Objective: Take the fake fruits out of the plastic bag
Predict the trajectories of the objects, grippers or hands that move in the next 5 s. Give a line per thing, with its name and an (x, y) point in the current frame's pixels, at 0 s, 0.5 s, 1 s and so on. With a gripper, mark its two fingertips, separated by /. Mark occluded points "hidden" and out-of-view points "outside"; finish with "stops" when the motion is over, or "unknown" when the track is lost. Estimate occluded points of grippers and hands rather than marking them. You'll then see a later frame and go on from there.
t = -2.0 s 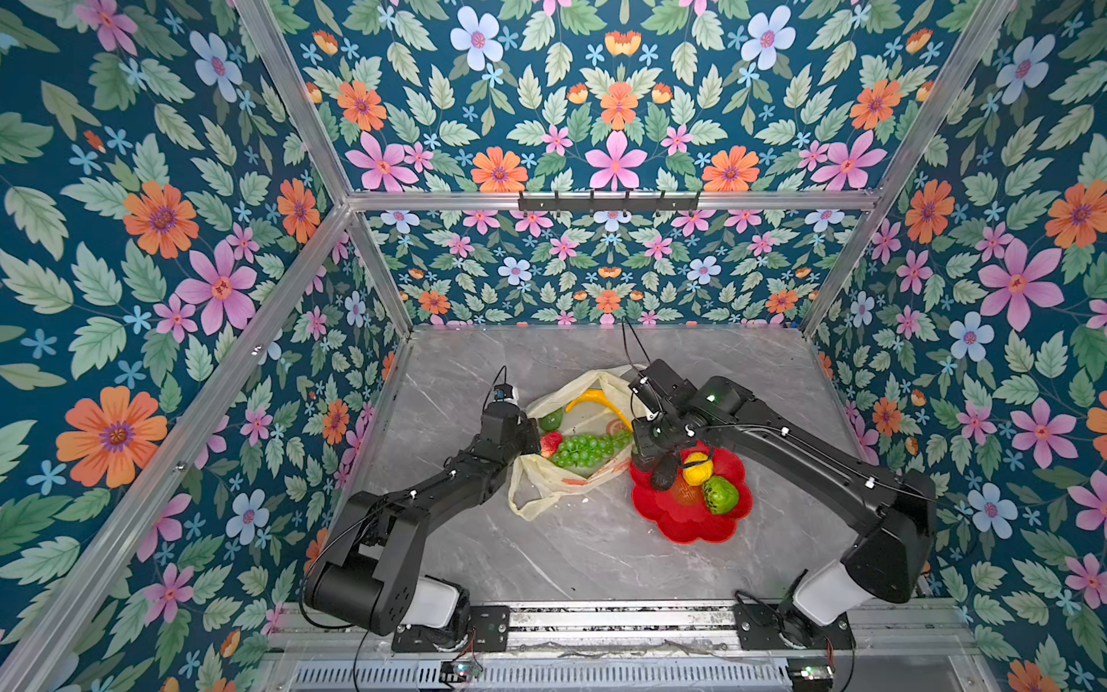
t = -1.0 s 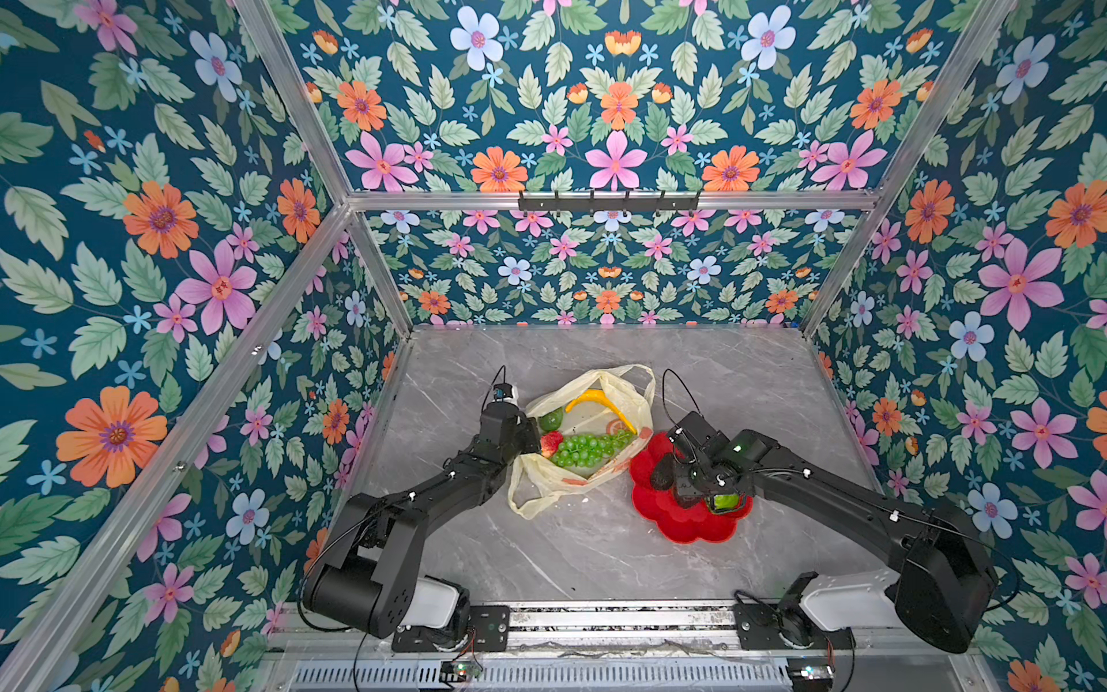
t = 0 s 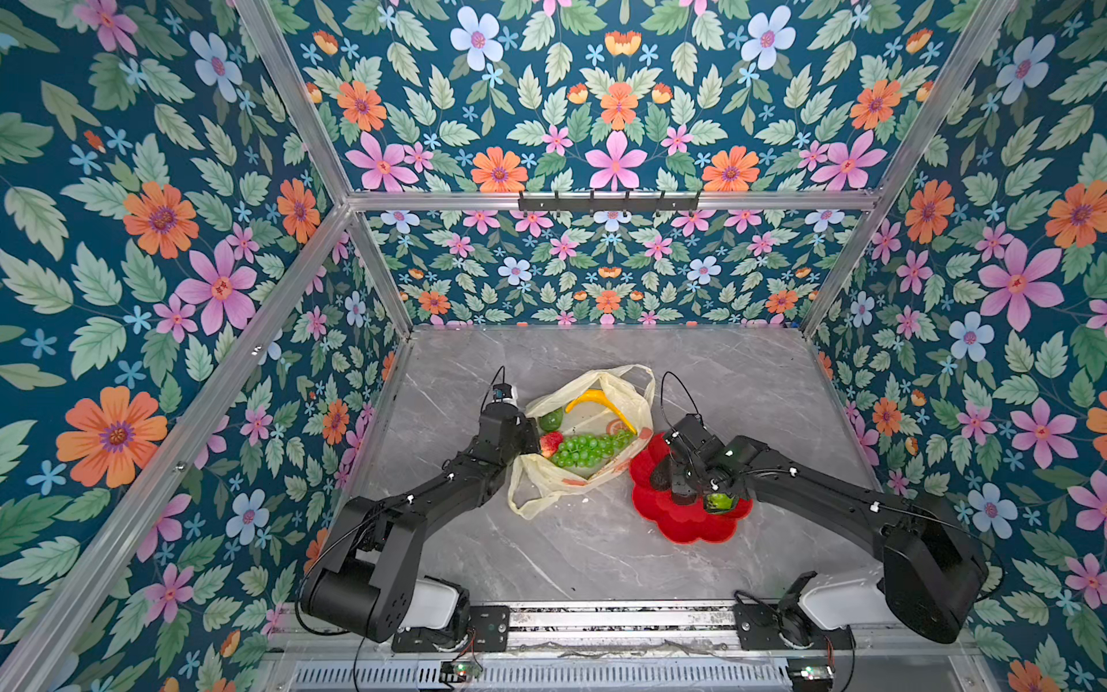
green avocado: (550, 419) (550, 419) (550, 419) (551, 420) (550, 423) (551, 426) (558, 426) (564, 420) (603, 448) (654, 484) (675, 502)
robot's right gripper: (680, 479)/(687, 479) (675, 472)/(690, 472) (616, 427)/(637, 430) (561, 415)/(586, 422) (547, 410)/(571, 417) (540, 414)/(563, 421) (549, 418)/(567, 423) (554, 410)/(570, 414) (583, 435)/(601, 436) (641, 477)/(660, 473) (656, 505)/(675, 496)

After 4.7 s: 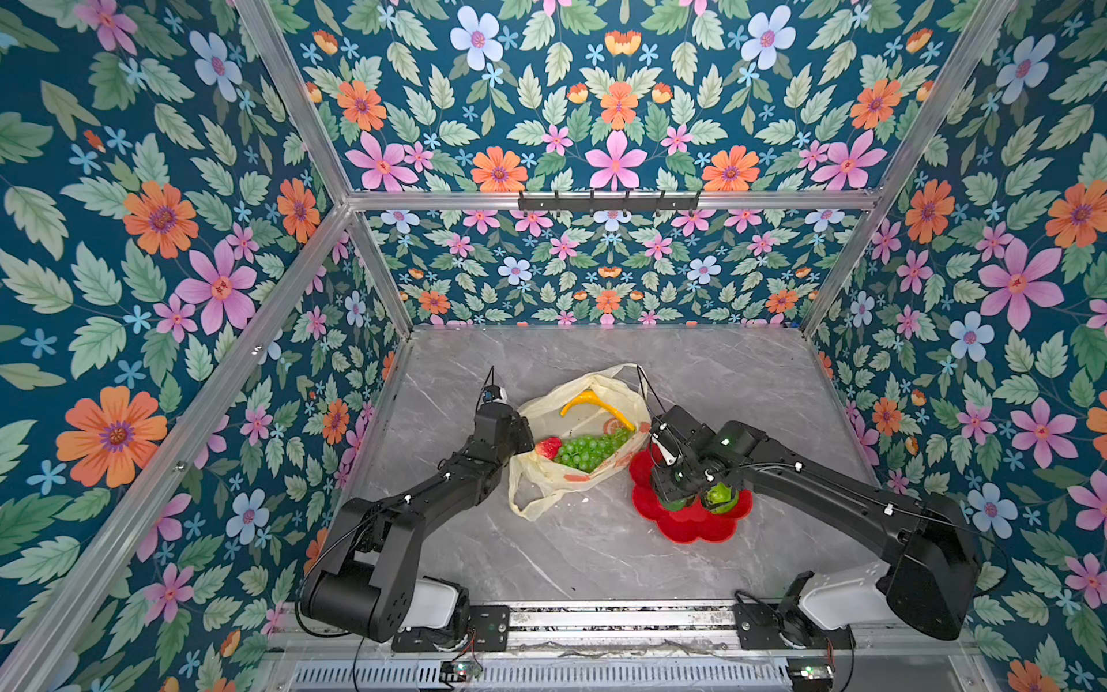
robot's left gripper: (521, 425)/(521, 425) (522, 425)/(522, 425) (522, 426)/(522, 426) (522, 426)/(522, 426) (522, 427)/(522, 427) (521, 433)/(521, 433) (517, 445)/(517, 445) stops
robot's right gripper: (655, 490)/(674, 484) (657, 503)/(675, 494) (654, 506)/(671, 494) (654, 508)/(674, 491) (650, 506)/(671, 489) (612, 477)/(636, 464) (552, 449)/(575, 446) (535, 455)/(556, 458) (533, 451)/(556, 458) (531, 447)/(556, 454) (535, 442)/(559, 448)

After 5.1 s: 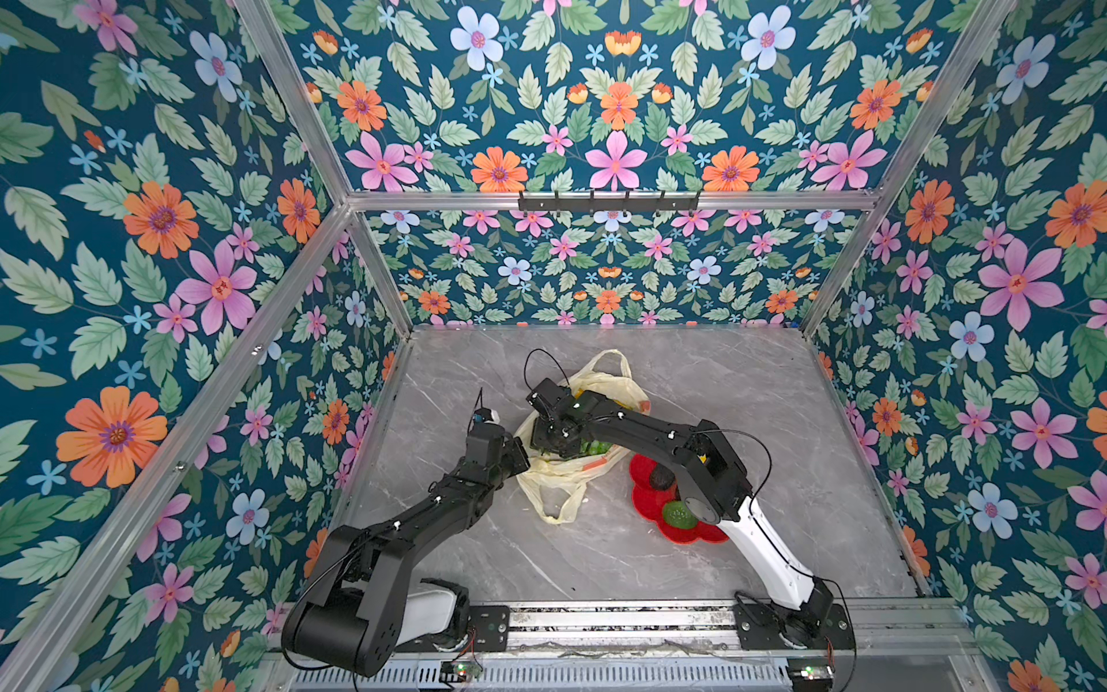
red strawberry: hidden hidden hidden (607, 453) (645, 488) (652, 498) stops
robot's left gripper: (519, 447)/(519, 447) (520, 451)/(520, 450) (517, 438)/(517, 438) (511, 440)/(511, 440) (511, 440)/(511, 440) (512, 440)/(512, 440) (513, 440)/(513, 440) (513, 440)/(513, 440) (514, 441)/(514, 441) (524, 431)/(524, 431) (540, 429)/(540, 429)
robot's right gripper: (536, 441)/(559, 446) (543, 440)/(561, 442) (540, 431)/(559, 432) (595, 452)/(614, 450) (633, 489)/(652, 482) (645, 507)/(662, 498) (649, 512)/(667, 504) (650, 511)/(671, 500) (649, 505)/(674, 492) (632, 461)/(658, 454) (591, 430)/(614, 430)

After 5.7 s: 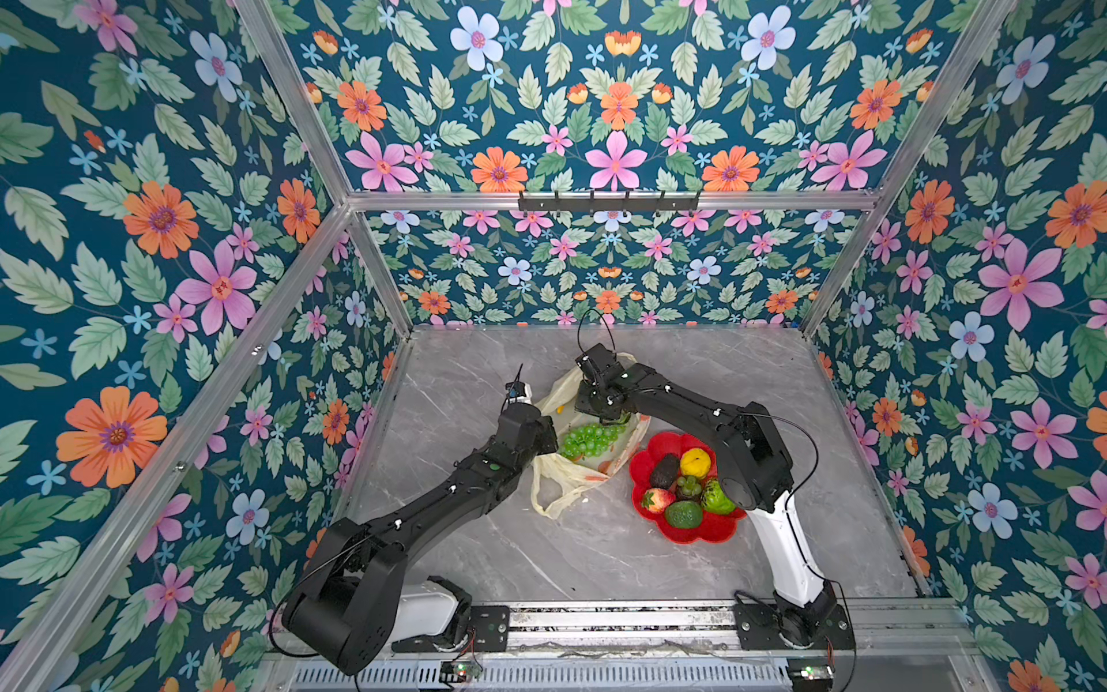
robot's left gripper: (546, 422)/(546, 422) (543, 446)/(543, 446) (552, 450)/(552, 450) (549, 449)/(549, 449) (548, 450)/(548, 450) (546, 450)/(546, 450) (539, 449)/(539, 449) (549, 448)/(549, 448) (566, 455)/(566, 455) (554, 455)/(554, 455) (544, 454)/(544, 454)
robot's right gripper: (578, 403)/(595, 408) (563, 390)/(583, 397) (559, 389)/(582, 401) (564, 389)/(585, 400) (565, 387)/(587, 399) (565, 387)/(582, 396) (569, 399)/(586, 406) (559, 389)/(579, 397) (562, 389)/(586, 399) stops

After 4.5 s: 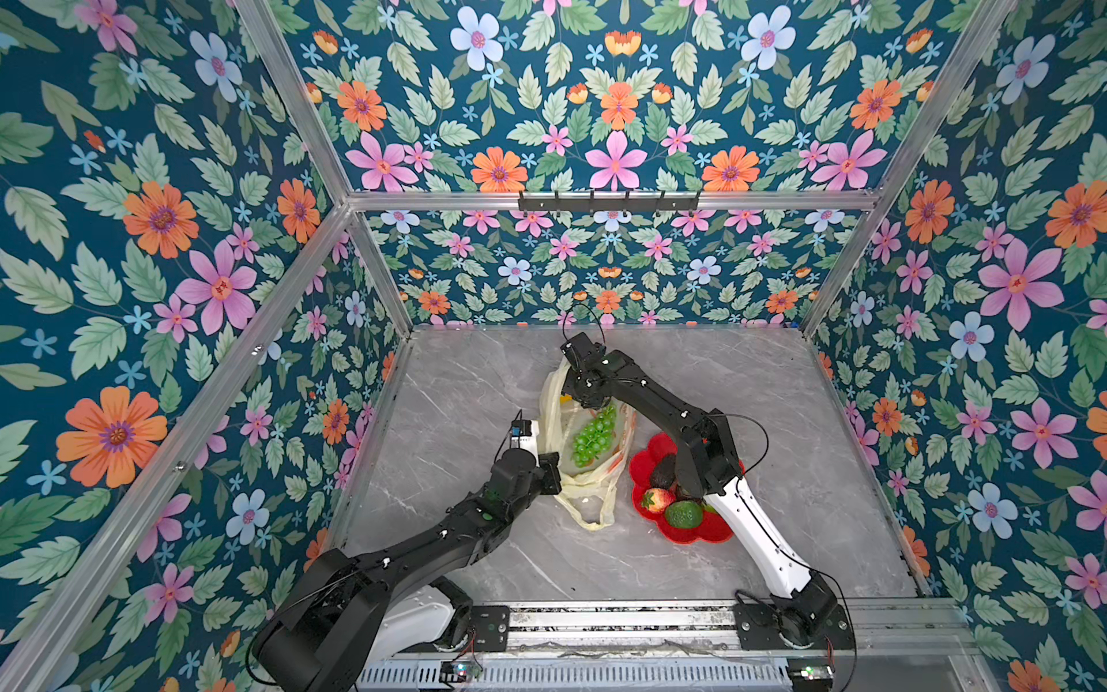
pale yellow plastic bag: (588, 439) (582, 442) (583, 443) (583, 440) (581, 434) (578, 428) (576, 423) stops
yellow banana: (583, 398) (579, 403) (578, 403) (579, 403) (577, 402) (575, 402) (574, 406) (573, 418) (571, 430) (592, 446) (641, 465)
robot's left gripper: (556, 455)/(556, 455) (543, 454)/(543, 454) (547, 456)/(547, 456) (553, 457)/(553, 457) (544, 455)/(544, 455) (545, 456)/(545, 456) (537, 455)/(537, 455) (525, 429)/(525, 429) stops
robot's right gripper: (565, 388)/(586, 398) (566, 396)/(588, 404) (557, 393)/(582, 402) (563, 391)/(588, 401) (570, 404)/(588, 409) (563, 403)/(576, 407) (557, 402)/(568, 405) (543, 408)/(553, 411) (538, 412)/(548, 415) (573, 440)/(584, 442) (622, 454)/(633, 458)

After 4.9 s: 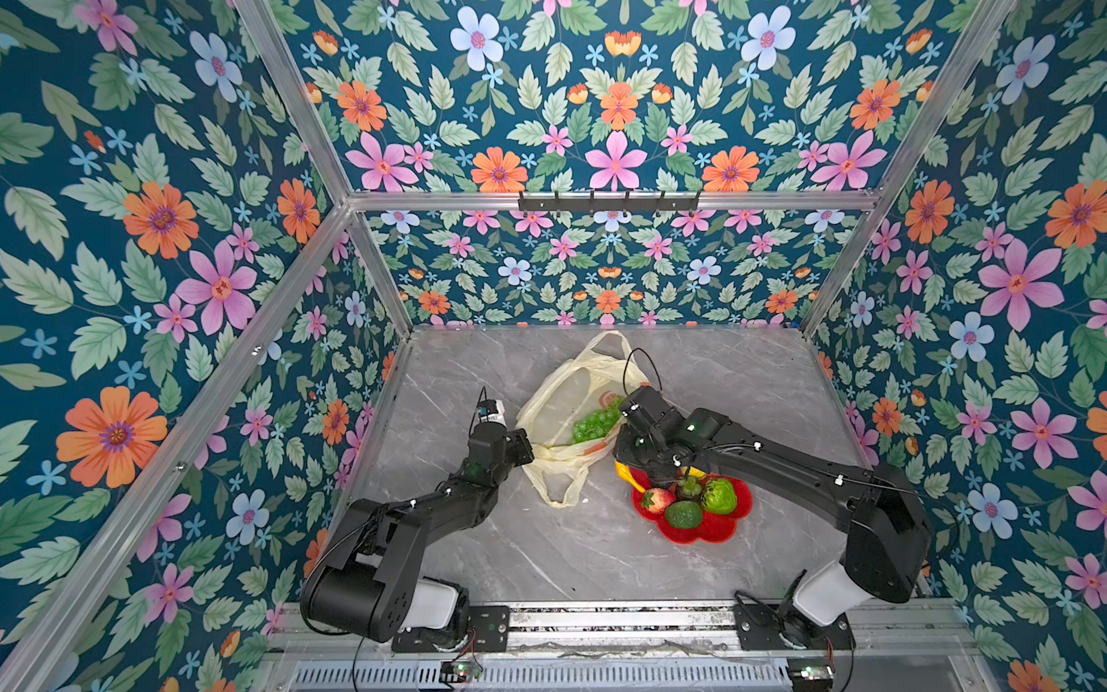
robot's left gripper: (523, 432)/(523, 432) (523, 433)/(523, 433) (523, 433)/(523, 433) (523, 433)/(523, 432) (523, 433)/(524, 433) (537, 431)/(537, 431) (549, 436)/(549, 436) (550, 437)/(550, 437) (545, 450)/(545, 450) stops
robot's right gripper: (615, 452)/(626, 456) (636, 457)/(647, 463) (637, 454)/(647, 460) (637, 459)/(647, 467) (633, 455)/(650, 468) (622, 432)/(643, 441) (576, 432)/(599, 440) (580, 456)/(605, 465) (575, 445)/(597, 453) (580, 429)/(603, 439) (577, 429)/(601, 438)

